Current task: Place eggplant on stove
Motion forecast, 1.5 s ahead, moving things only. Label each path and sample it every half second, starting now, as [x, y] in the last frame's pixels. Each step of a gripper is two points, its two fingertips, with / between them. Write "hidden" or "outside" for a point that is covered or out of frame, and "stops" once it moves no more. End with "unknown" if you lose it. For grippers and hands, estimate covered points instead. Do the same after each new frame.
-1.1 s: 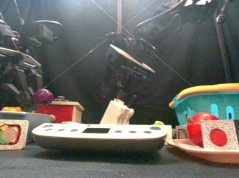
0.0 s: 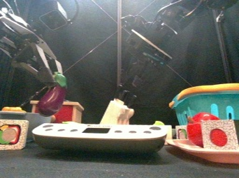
purple toy eggplant: [53, 97] [83, 103] [90, 108] [98, 113]
left gripper: [53, 86]/[62, 82] [77, 87]/[84, 84] [88, 95]/[94, 91] [99, 102]/[105, 99]
right gripper: [122, 85]/[134, 87] [124, 85]/[137, 88] [125, 86]/[139, 89] [127, 87]/[140, 89]

